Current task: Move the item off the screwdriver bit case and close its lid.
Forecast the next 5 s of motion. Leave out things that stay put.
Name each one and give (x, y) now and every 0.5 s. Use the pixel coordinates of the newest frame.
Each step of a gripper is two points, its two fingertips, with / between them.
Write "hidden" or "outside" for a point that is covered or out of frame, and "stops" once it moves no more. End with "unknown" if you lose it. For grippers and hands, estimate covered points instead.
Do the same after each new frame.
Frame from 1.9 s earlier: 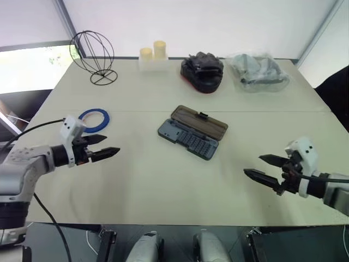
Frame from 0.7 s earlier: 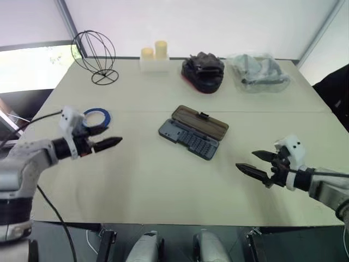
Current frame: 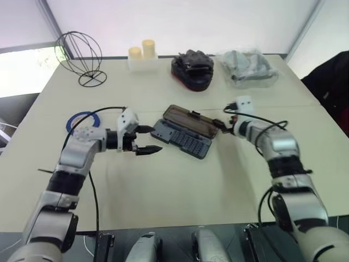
screwdriver bit case with translucent lid: (185, 132) (183, 126) (190, 141) (194, 158) (193, 167) (194, 171) stops
left gripper: (155, 129)/(163, 148) (145, 129)/(155, 146) (139, 128)/(151, 145) (145, 133)/(155, 150) (149, 137)/(157, 155) (148, 137)/(157, 155) (149, 133)/(158, 150) (150, 121)/(160, 137) (150, 110)/(162, 124) (151, 118)/(162, 134) (152, 128)/(161, 146)
right gripper: (223, 110)/(212, 121) (212, 119)/(208, 125) (216, 130)/(215, 133) (214, 134)/(214, 136) (207, 139)/(207, 141) (207, 143)/(208, 146) (211, 134)/(211, 149) (225, 125)/(216, 140) (238, 115)/(222, 131) (239, 116)/(222, 132) (236, 122)/(221, 138)

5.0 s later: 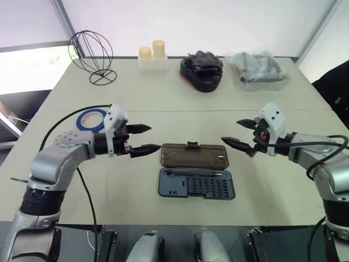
screwdriver bit case with translucent lid: (194, 171) (194, 171) (194, 171) (194, 171) (196, 172) (197, 166) (197, 161) (198, 155) (197, 154) (197, 156) (197, 158)
left gripper: (152, 128)/(161, 146) (157, 136)/(161, 145) (171, 162)/(171, 164) (168, 186)/(167, 188) (170, 185)/(170, 186) (162, 169)/(161, 171) (153, 154)/(153, 156) (143, 134)/(143, 135) (164, 136)/(164, 137) (177, 138)/(177, 139) (181, 130)/(181, 132)
right gripper: (236, 122)/(221, 138) (237, 124)/(222, 140) (237, 126)/(221, 143) (226, 128)/(213, 145) (211, 141)/(206, 154) (214, 138)/(211, 147) (217, 134)/(216, 140) (219, 130)/(219, 133) (214, 128)/(215, 130) (210, 123)/(210, 138) (257, 86)/(238, 105)

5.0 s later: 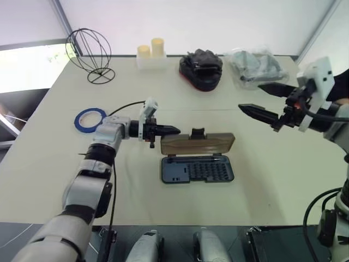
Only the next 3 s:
screwdriver bit case with translucent lid: (197, 158) (198, 167) (198, 169) (198, 169) (196, 170) stops
left gripper: (181, 130)/(181, 132) (176, 119)/(176, 121) (184, 133)/(184, 135) (190, 151)/(189, 152) (191, 155)/(190, 157) (191, 151)/(189, 153) (189, 128)/(188, 129)
right gripper: (257, 86)/(238, 105) (236, 123)/(221, 144) (201, 182)/(198, 187) (193, 183)/(193, 185) (191, 180)/(190, 182) (195, 183)/(194, 185) (209, 186)/(208, 188)

